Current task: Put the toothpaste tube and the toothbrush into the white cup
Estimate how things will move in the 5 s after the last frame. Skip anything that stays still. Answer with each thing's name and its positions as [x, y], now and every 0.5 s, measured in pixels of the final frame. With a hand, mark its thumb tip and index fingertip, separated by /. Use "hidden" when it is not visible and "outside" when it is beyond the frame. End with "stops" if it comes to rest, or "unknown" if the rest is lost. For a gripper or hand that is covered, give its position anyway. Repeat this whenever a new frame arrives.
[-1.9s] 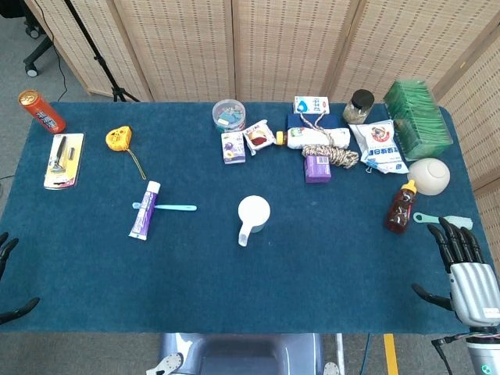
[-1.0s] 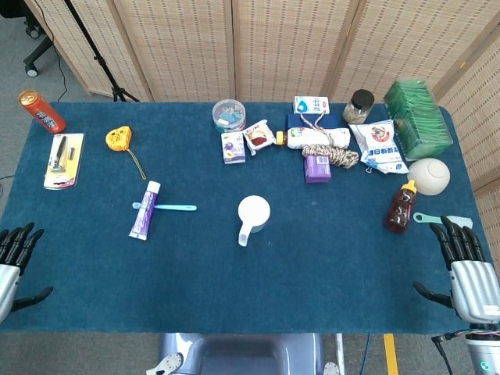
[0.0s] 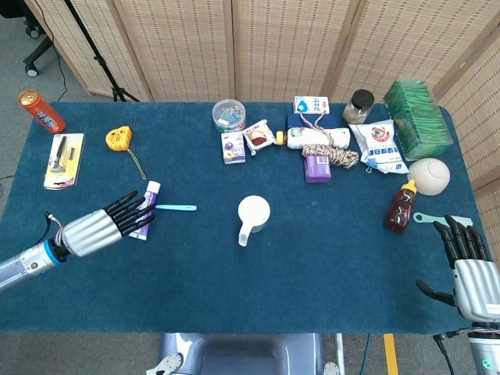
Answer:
purple toothpaste tube: [145, 210] [145, 210] [145, 210] [147, 210] [151, 211] [150, 211] [147, 207] [142, 189] [146, 178] [177, 183] [223, 194]
left robot hand: [134, 229]/[154, 217] [145, 226]/[162, 215] [153, 224]/[171, 215] [161, 224]/[178, 218] [162, 224]/[178, 220] [158, 223]/[170, 222] [152, 219]/[163, 220] [142, 203]/[157, 195] [142, 195]/[153, 173] [169, 195]/[179, 171] [213, 203]/[226, 182]
right robot hand: [417, 282]/[434, 223] [417, 281]/[434, 222] [415, 280]/[432, 221] [417, 279]/[435, 220] [417, 280]/[434, 220] [415, 281]/[432, 221] [414, 281]/[431, 221] [412, 283]/[428, 223] stops

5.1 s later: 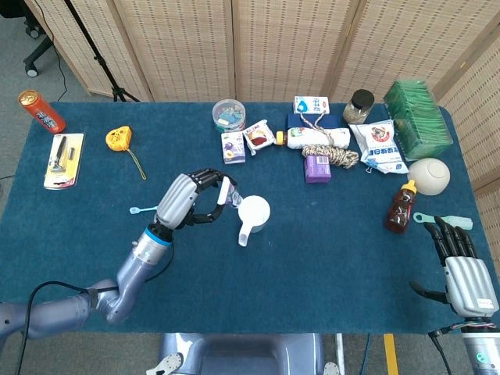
purple toothpaste tube: [233, 196] [252, 203] [254, 210] [255, 210] [258, 208] stops
left robot hand: [222, 205]/[235, 184] [243, 211]/[255, 192] [248, 215]/[256, 195] [248, 216]/[256, 195] [238, 213]/[251, 184] [195, 198]/[205, 159] [161, 208]/[167, 174] [148, 213]/[153, 189] [150, 213]/[153, 197] [156, 213]/[159, 201] [159, 213]/[161, 203]

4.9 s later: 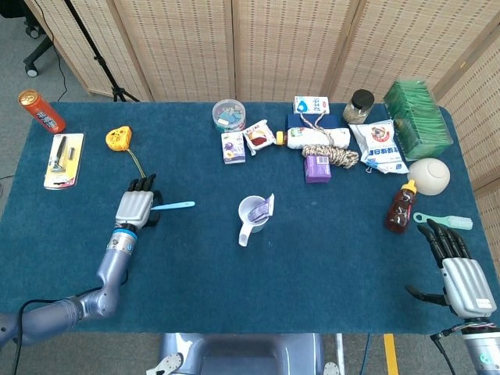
light blue toothbrush: [162, 207] [162, 207] [162, 207] [162, 206] [161, 203] [157, 189] [179, 178] [211, 185] [232, 190] [245, 193] [250, 200]
left robot hand: [159, 213]/[161, 203] [161, 213]/[162, 205] [162, 211]/[162, 205] [162, 210]/[162, 205] [159, 206]/[161, 201] [155, 193]/[157, 186] [177, 183]/[183, 173] [211, 190]/[217, 182] [232, 195]/[238, 189] [242, 197]/[249, 192] [246, 201]/[255, 198]

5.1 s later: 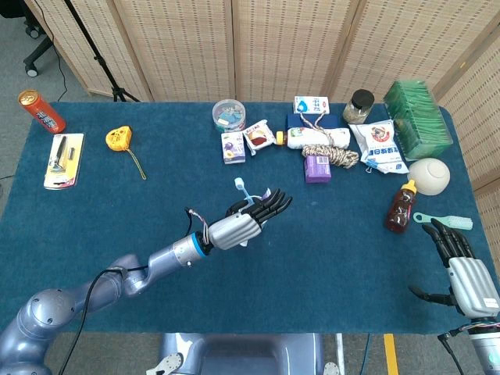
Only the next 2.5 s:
light blue toothbrush: [251, 202] [253, 212] [251, 220] stops
left robot hand: [246, 202]/[255, 199] [252, 210]/[259, 208] [255, 213]/[266, 216] [252, 207]/[275, 220] [195, 195]/[219, 169] [98, 231]/[93, 185]

